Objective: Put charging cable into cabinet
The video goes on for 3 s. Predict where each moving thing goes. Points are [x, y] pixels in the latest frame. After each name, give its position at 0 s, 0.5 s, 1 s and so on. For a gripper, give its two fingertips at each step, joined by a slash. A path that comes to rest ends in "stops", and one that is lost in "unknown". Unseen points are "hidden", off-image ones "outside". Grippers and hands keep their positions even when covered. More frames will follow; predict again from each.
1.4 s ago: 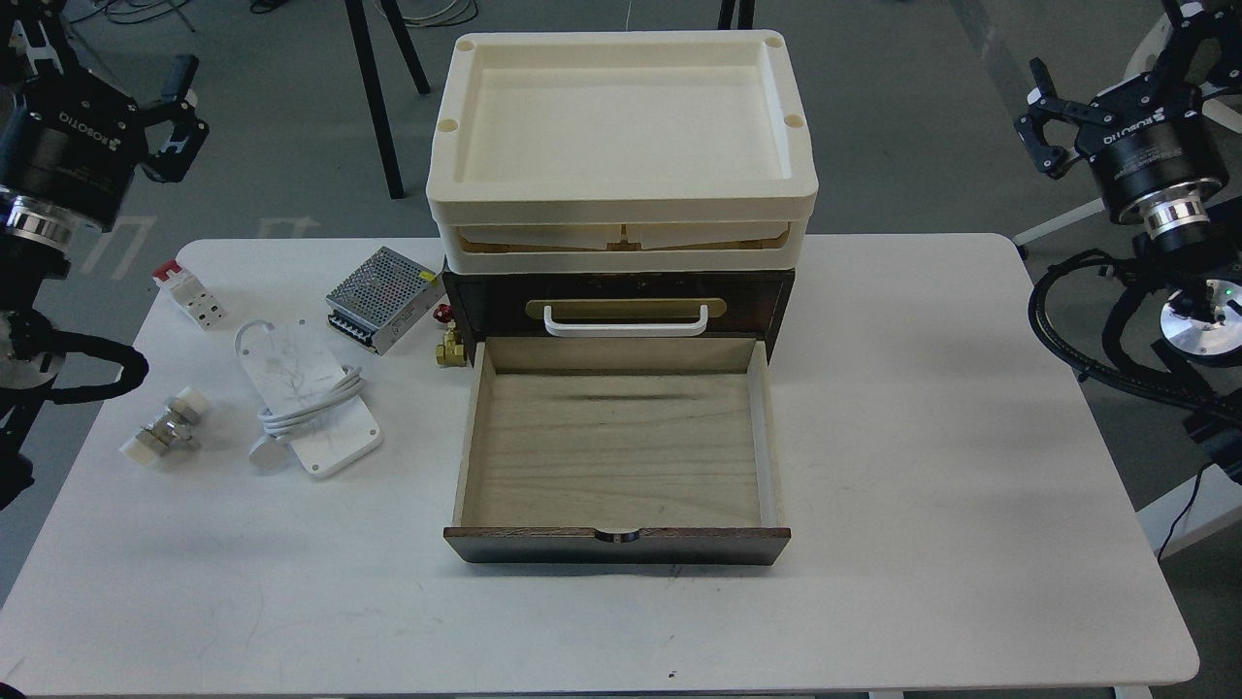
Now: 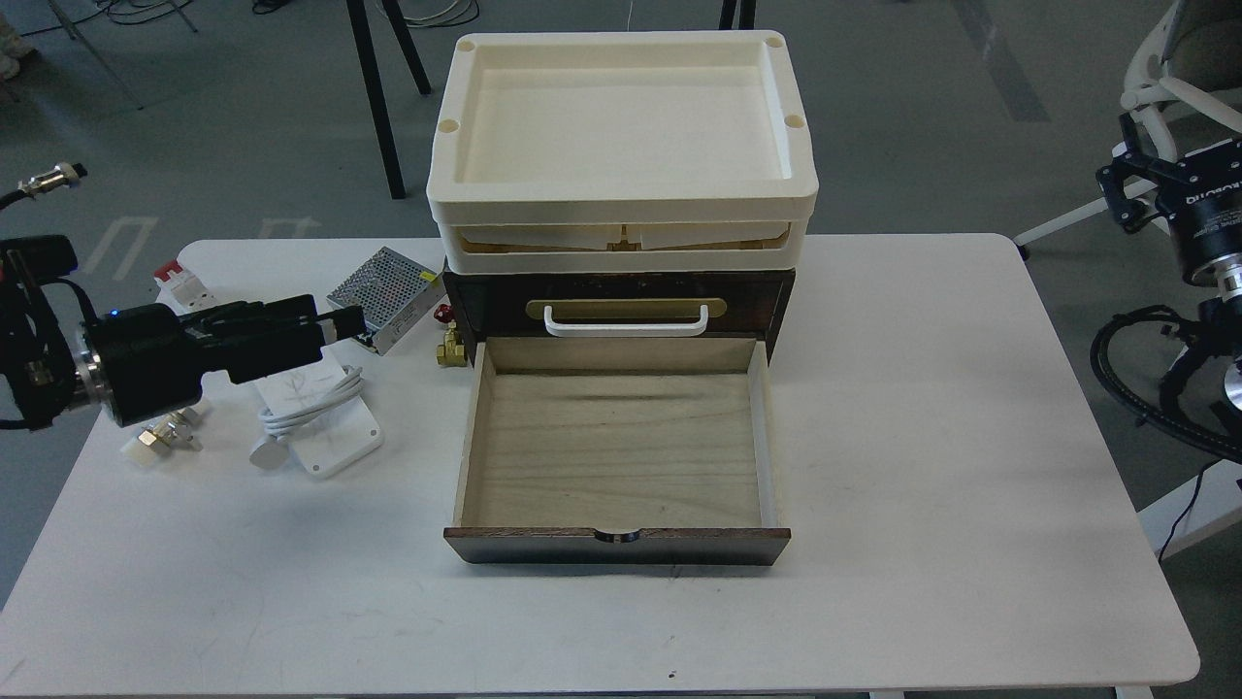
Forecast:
white power strip with coiled cable: [309, 400] [309, 400] [312, 397] [304, 378] [435, 388] [535, 425] [547, 450]
robot's left gripper: [350, 330]/[296, 313] [343, 407]/[294, 372] [334, 406]/[318, 394] [302, 347]/[302, 347] [424, 381]/[424, 381] [505, 397]/[504, 397] [551, 405]/[512, 397]
robot's right gripper: outside/[1140, 116] outside/[1140, 116] outside/[1144, 121] outside/[1150, 128] outside/[1160, 135] outside/[1161, 144] outside/[1161, 148]

